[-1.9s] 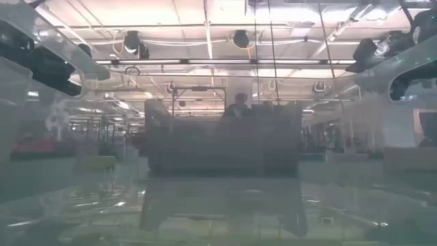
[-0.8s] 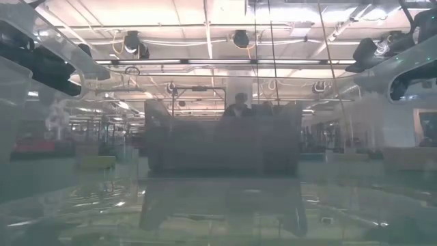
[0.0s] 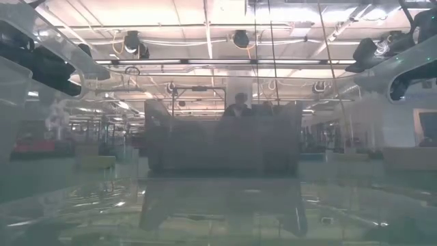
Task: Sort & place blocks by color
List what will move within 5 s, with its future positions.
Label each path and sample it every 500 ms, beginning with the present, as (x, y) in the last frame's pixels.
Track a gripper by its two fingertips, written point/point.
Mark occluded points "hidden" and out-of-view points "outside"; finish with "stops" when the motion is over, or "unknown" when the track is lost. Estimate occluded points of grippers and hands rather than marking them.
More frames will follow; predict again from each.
robot's right gripper: (346, 74)/(356, 84) (346, 75)/(356, 84) (346, 75)/(356, 84) (347, 72)/(355, 83) (350, 55)/(357, 67) (353, 40)/(356, 55) (347, 12)/(351, 25) (324, 23)/(331, 32) (303, 28)/(308, 39) (291, 52)/(299, 58) (306, 104)/(320, 107)

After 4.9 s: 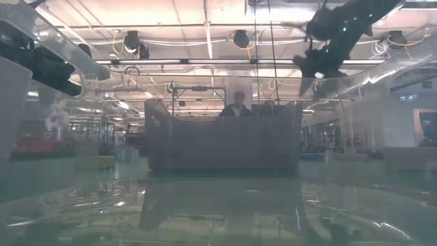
tan wooden block: (348, 158) (348, 158) (348, 158) (348, 158) (348, 158) (339, 152) (300, 88) (275, 42) (255, 41) (236, 55) (221, 82)
robot's right gripper: (301, 95)/(314, 99) (313, 124)/(326, 125) (322, 143)/(333, 141) (326, 148)/(336, 146) (332, 161)/(342, 158) (330, 155)/(335, 154) (286, 77)/(291, 81) (275, 20)/(277, 26) (253, 14)/(255, 22) (236, 43)/(238, 51) (221, 68)/(224, 74)

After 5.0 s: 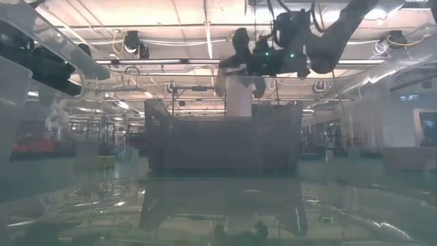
tan wooden block: (221, 82) (226, 107) hidden hidden hidden hidden hidden hidden hidden hidden hidden
blue block: (312, 158) (312, 158) (312, 158) (312, 158) (312, 158) (312, 158) (312, 158) (312, 158) (312, 158) (288, 122) (259, 77)
robot's right gripper: (221, 68)/(224, 74) (223, 97)/(228, 103) (223, 102)/(231, 109) (241, 98)/(253, 102) (263, 61)/(276, 64) (289, 119)/(306, 122) (293, 150)/(312, 151) (301, 154)/(319, 155) (312, 160)/(320, 160) (277, 123)/(284, 126) (253, 73)/(258, 78)

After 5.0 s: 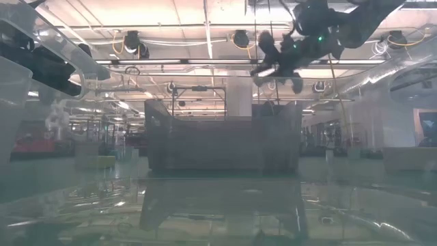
blue block: (259, 77) (242, 62) (236, 45) (234, 32) (238, 40) (246, 71) (245, 100) (236, 136) (229, 163) stops
robot's right gripper: (253, 73)/(258, 78) (238, 57)/(241, 64) (231, 39)/(233, 47) (229, 21)/(231, 31) (240, 31)/(242, 43) (241, 73)/(246, 84) (238, 92)/(245, 104) (233, 73)/(244, 95) (302, 80)/(307, 95) (372, 115)/(385, 120) (401, 146)/(419, 147)

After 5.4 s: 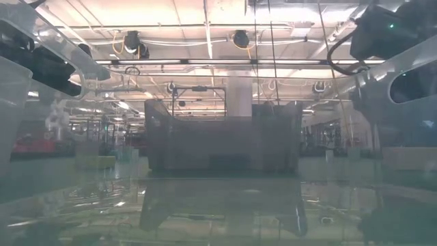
robot's right gripper: (403, 167)/(422, 168) (416, 170)/(419, 170) (324, 112)/(327, 114) outside/(274, 4) outside/(273, 0) outside outside outside outside outside outside

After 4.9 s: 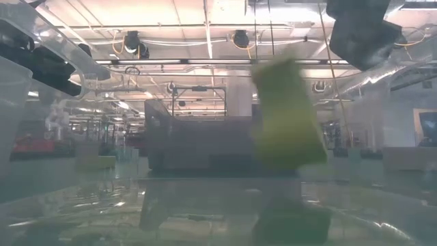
green arch block: (288, 114) (301, 159) stops
robot's right gripper: outside outside outside (354, 57)/(359, 77) (378, 81)/(382, 94) (374, 100)/(396, 106) (352, 111)/(376, 112) (346, 118)/(367, 117) (344, 141)/(364, 144) (350, 151)/(370, 154) (352, 150)/(370, 152)

